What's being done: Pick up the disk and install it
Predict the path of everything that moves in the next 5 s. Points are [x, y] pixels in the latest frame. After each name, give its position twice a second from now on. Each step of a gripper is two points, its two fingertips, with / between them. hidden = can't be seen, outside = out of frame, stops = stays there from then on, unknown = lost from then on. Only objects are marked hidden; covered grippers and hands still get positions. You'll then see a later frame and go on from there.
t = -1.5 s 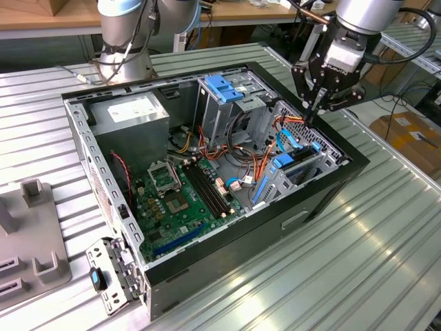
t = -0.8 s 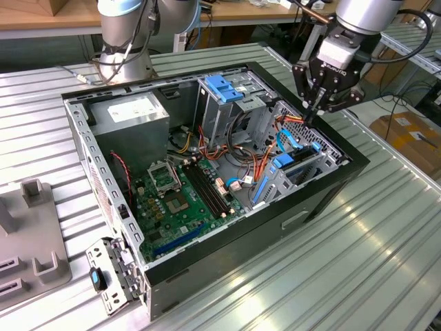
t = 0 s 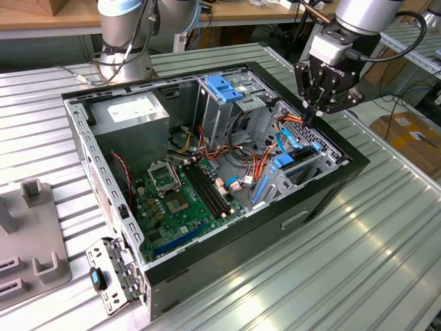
black SATA power connector: [307, 123] [306, 123] [306, 123] [306, 123] [306, 124] [306, 126] [306, 128] [306, 131] [306, 133] [306, 135] [305, 138]
black two-finger gripper: [305, 123]/[309, 126] [304, 124]/[308, 127] [304, 124]/[308, 127] [303, 125]/[308, 127] [303, 125]/[307, 128] [303, 127]/[307, 130] [303, 130]/[307, 132] [302, 132]/[307, 135] [302, 134]/[307, 137] [302, 137]/[307, 140] [302, 139]/[307, 142]

